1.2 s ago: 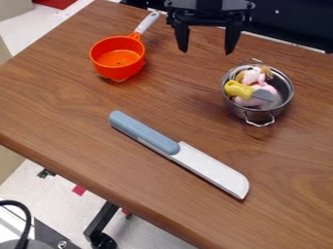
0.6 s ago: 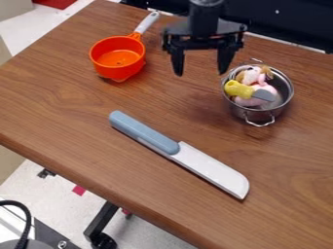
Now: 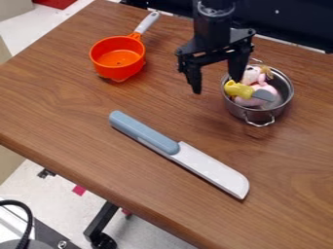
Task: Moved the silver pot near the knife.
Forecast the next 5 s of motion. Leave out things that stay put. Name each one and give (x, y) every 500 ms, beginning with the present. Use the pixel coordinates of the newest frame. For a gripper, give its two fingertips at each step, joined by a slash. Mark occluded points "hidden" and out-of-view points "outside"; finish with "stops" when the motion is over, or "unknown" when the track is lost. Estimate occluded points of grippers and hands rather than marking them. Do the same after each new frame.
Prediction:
silver pot: (257, 94) (257, 94) (259, 93) (260, 93) (261, 98) (261, 104) (263, 100) (265, 82) (247, 66) (205, 59) (188, 71)
pink plush toy: (255, 87) (255, 87) (258, 87) (260, 86) (261, 92) (261, 100) (263, 97) (265, 79) (247, 63) (206, 56) (190, 67)
small yellow-handled toy knife: (248, 91) (249, 91) (251, 88) (254, 85) (255, 89) (255, 94) (257, 90) (259, 73) (242, 57) (199, 49) (183, 61)
black robot gripper: (198, 94)/(236, 83) (206, 111)/(242, 99) (213, 114)/(242, 103) (219, 116)/(242, 106) (221, 117)/(240, 109) (223, 119)/(236, 112) (225, 114)/(235, 108) (229, 99)/(239, 94) (215, 86)/(224, 80) (176, 78)/(185, 73) (155, 87)/(166, 81)

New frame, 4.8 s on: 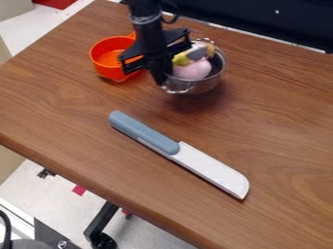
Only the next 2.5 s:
silver pot: (192, 68) (183, 76) (174, 85) (166, 94) stops
pink plush toy: (193, 63) (185, 72) (177, 81) (169, 90) stops
small yellow-handled toy knife: (187, 57) (177, 66) (168, 76) (158, 86) (157, 88) (157, 88)
black robot gripper: (160, 85)/(170, 80) (147, 89)/(161, 83) (133, 92)/(153, 86) (119, 96)/(144, 89) (135, 81)/(168, 76) (159, 61)/(200, 59)

